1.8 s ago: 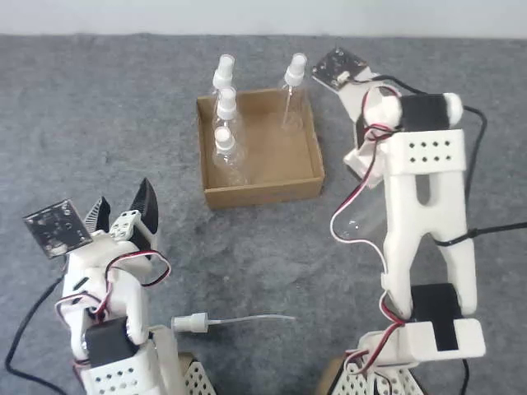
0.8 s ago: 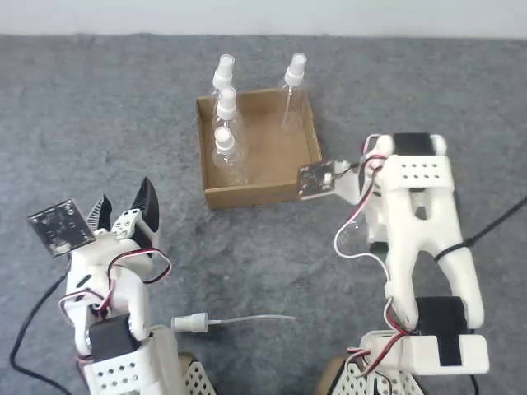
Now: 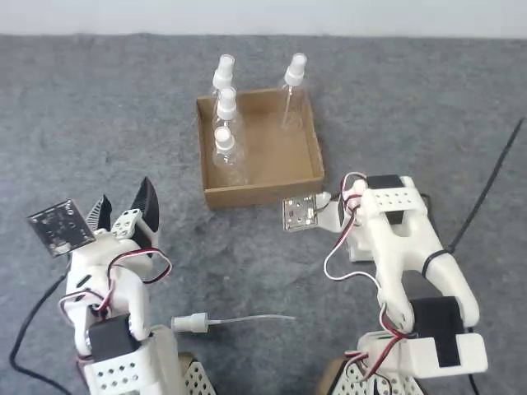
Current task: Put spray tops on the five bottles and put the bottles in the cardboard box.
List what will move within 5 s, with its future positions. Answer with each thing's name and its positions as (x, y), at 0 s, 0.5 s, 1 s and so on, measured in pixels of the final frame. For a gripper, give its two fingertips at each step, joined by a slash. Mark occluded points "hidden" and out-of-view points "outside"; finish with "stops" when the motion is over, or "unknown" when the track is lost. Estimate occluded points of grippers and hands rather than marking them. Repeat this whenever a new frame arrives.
clear plastic bottle: hidden hidden hidden hidden hidden hidden (381, 257) hidden hidden (328, 225) (347, 216)
left gripper: (105, 194)/(147, 176) (105, 194)/(147, 176) (105, 194)/(147, 176) (105, 194)/(147, 176) (105, 194)/(147, 176) (105, 194)/(147, 176) (105, 194)/(147, 176) (105, 194)/(147, 176) (105, 194)/(147, 176) (105, 194)/(147, 176) (143, 199)/(187, 197)
right gripper: (371, 252)/(371, 219) (369, 253)/(374, 223) (373, 258)/(382, 229) (379, 264)/(392, 236) (385, 271)/(394, 242) (383, 274)/(392, 245) (379, 276)/(395, 248) (354, 258)/(382, 237) (330, 240)/(362, 223) (306, 223)/(342, 209) (324, 208)/(363, 200)

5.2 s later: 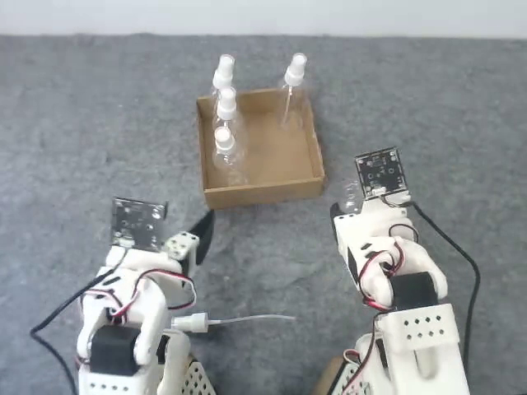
clear plastic bottle: (357, 212) (362, 210) (380, 202) (386, 202) stops
white spray top with tube: (214, 322) (214, 322) (214, 322) (214, 322) hidden hidden (209, 299) (208, 300) hidden hidden hidden
left gripper: (167, 202)/(212, 210) (194, 219)/(228, 239) (209, 258)/(233, 286) (215, 288)/(225, 323) (211, 289)/(218, 324) (200, 279)/(210, 308) (189, 272)/(208, 299) (200, 280)/(216, 314) (202, 290)/(209, 304) (177, 276)/(187, 287) (152, 263)/(164, 270)
right gripper: (335, 203)/(375, 197) (341, 202)/(380, 196) (358, 192)/(399, 192) (365, 191)/(405, 192) stops

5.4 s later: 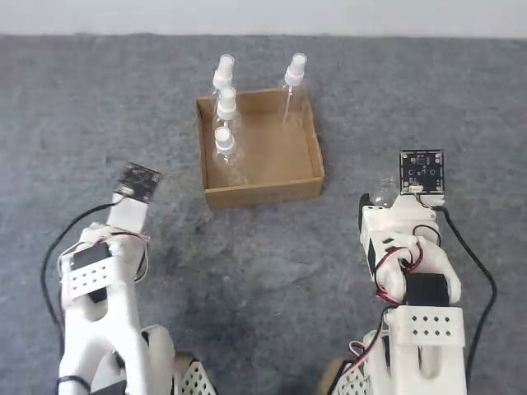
white spray top with tube: hidden hidden (140, 240) (140, 240) (140, 240) (140, 240) (133, 240) (117, 237) (106, 236) (110, 235) (117, 233)
left gripper: (132, 252)/(146, 257) (118, 253)/(134, 246) (104, 253)/(122, 235) (106, 257)/(129, 242) (105, 259)/(131, 245) (104, 258)/(132, 247) (104, 257)/(134, 253) (103, 255)/(132, 258) (103, 256)/(126, 246) (127, 255)/(143, 234) (136, 256)/(151, 226)

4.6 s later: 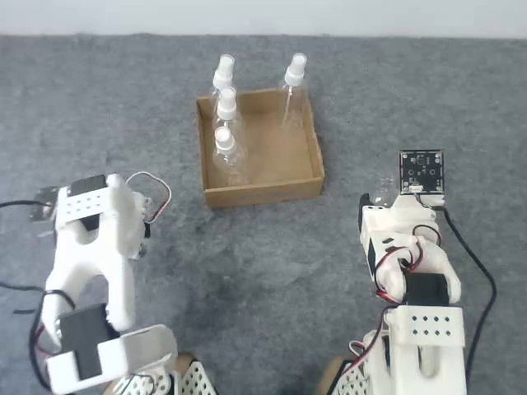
left gripper: (133, 255)/(147, 232) (136, 256)/(152, 225) (129, 241)/(158, 219) (112, 225)/(149, 224) (110, 218)/(141, 233) (121, 217)/(141, 242) (132, 216)/(141, 250) (135, 222)/(143, 248) (137, 227)/(144, 246) (137, 227)/(144, 241) (132, 223)/(144, 233)

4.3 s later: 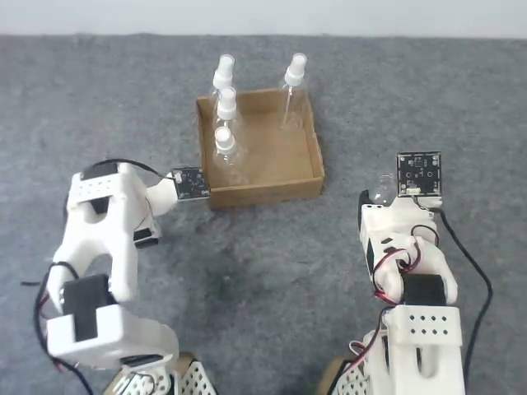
clear plastic bottle: (385, 202) (385, 202) (385, 202) (385, 202) (382, 204) (370, 209) (356, 214) (340, 221) (324, 228) (313, 233) (309, 235)
white spray top with tube: hidden hidden hidden hidden (133, 210) (132, 193) (161, 178) (190, 162) (212, 152) (226, 154) (239, 165)
left gripper: (138, 229)/(144, 244) (134, 225)/(144, 236) (130, 221)/(144, 227) (125, 217)/(143, 219) (118, 185)/(137, 184) (112, 164)/(132, 159) (135, 154)/(157, 149) (158, 139)/(184, 134) (178, 130)/(206, 128) (194, 131)/(222, 129) (210, 143)/(236, 140)
right gripper: (365, 190)/(403, 192) (365, 191)/(403, 192) (365, 191)/(403, 192) (365, 192)/(403, 193) (362, 193)/(401, 193) (347, 197)/(385, 193) (332, 202)/(367, 194) (314, 211)/(347, 199) (296, 221)/(327, 205) (286, 227)/(316, 208) (282, 230)/(311, 210)

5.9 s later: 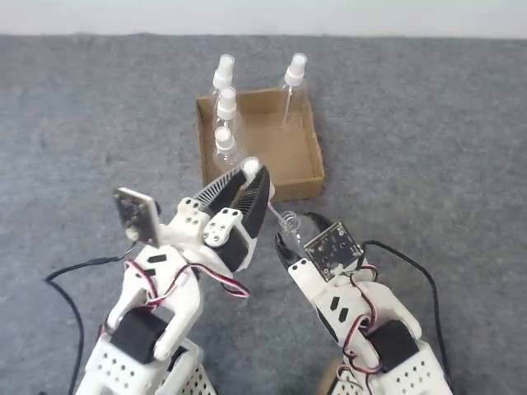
white spray top with tube: (264, 190) (276, 196) (288, 202) (295, 205) (294, 205) (294, 205) (297, 210) (298, 211) (297, 209) (296, 206) (307, 222)
left gripper: (241, 168)/(264, 166) (253, 176)/(277, 178) (265, 184)/(290, 190) (268, 185)/(293, 193) (257, 177)/(282, 183) (246, 169)/(272, 173) (255, 173)/(282, 182) (252, 171)/(277, 181) (231, 164)/(258, 170) (250, 175)/(276, 184) (270, 184)/(294, 197)
right gripper: (278, 233)/(306, 213) (282, 231)/(310, 210) (285, 229)/(313, 207) (287, 227)/(315, 205) (287, 225)/(315, 205) (286, 223)/(315, 205) (288, 225)/(316, 207) (288, 225)/(317, 207) (287, 223)/(316, 206) (281, 220)/(310, 200) (279, 227)/(305, 202)

